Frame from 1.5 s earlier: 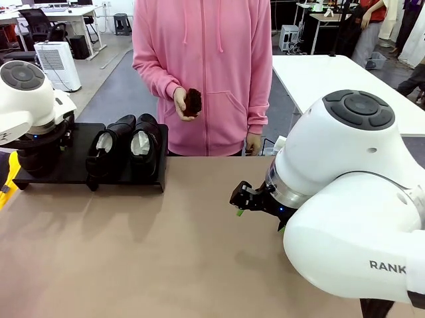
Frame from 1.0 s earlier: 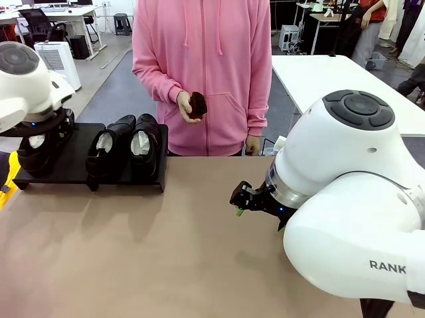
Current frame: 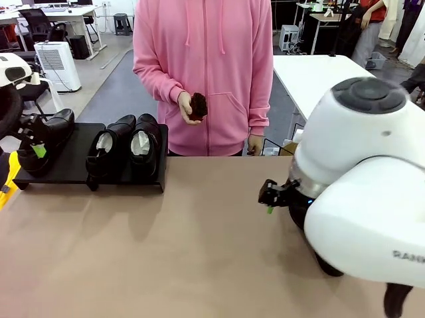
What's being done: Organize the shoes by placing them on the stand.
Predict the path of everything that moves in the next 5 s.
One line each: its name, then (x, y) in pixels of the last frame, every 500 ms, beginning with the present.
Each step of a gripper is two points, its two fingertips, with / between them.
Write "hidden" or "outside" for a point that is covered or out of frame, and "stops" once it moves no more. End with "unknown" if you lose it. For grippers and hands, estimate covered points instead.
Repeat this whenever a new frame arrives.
black leather shoe: (319, 231) (319, 231) (319, 231) (319, 231) (319, 231) (319, 231) (318, 226) (268, 221) (199, 224) (196, 234) (195, 235)
robot's right gripper: (310, 221)/(271, 209) (340, 206)/(301, 207) (337, 224)/(301, 228) (320, 241)/(286, 245) (315, 249)/(292, 253) (312, 249)/(305, 250) (315, 243)/(314, 243) (264, 217)/(262, 217) (195, 239)/(193, 238) (181, 245)/(173, 245) (194, 230)/(166, 227)

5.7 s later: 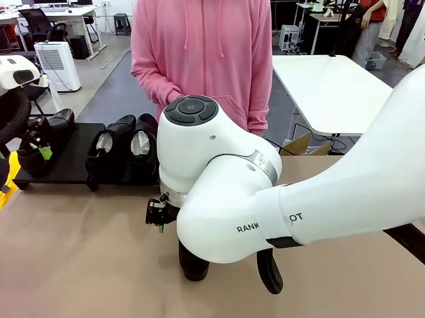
black leather shoe: (195, 235) (195, 235) (195, 235) (195, 235) (195, 235) (195, 235) (195, 235) (195, 235) (194, 235) (163, 207) (125, 173)
robot's left gripper: (45, 156)/(7, 154) (47, 157)/(10, 154) (103, 193)/(62, 190) (150, 205)/(114, 203) (173, 220)/(141, 216) (186, 235)/(154, 230) (192, 246)/(160, 243) (190, 247)/(171, 245) (182, 245)/(179, 245) (156, 238)/(154, 238) (81, 171)/(80, 171)
robot's right gripper: (201, 231)/(163, 227) (201, 230)/(162, 226) (274, 200)/(236, 186) (266, 204)/(227, 191) stops

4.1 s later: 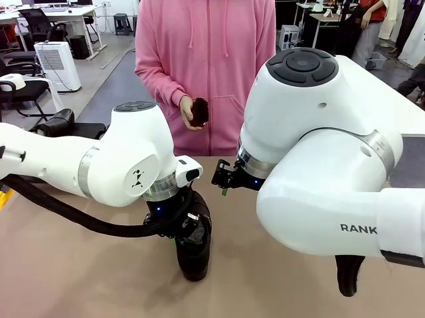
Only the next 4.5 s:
black leather shoe: (194, 235) (155, 201) (117, 166) (78, 131) (70, 122) (64, 123) (73, 140) (74, 147) stops
robot's left gripper: (181, 246)/(180, 245) (142, 230)/(141, 230) (67, 156)/(66, 156) (59, 141)/(58, 141) (49, 125)/(48, 125) (45, 133)/(44, 133) (57, 147)/(56, 148) (64, 145)/(51, 146) (58, 133)/(41, 134) (46, 135)/(27, 137)

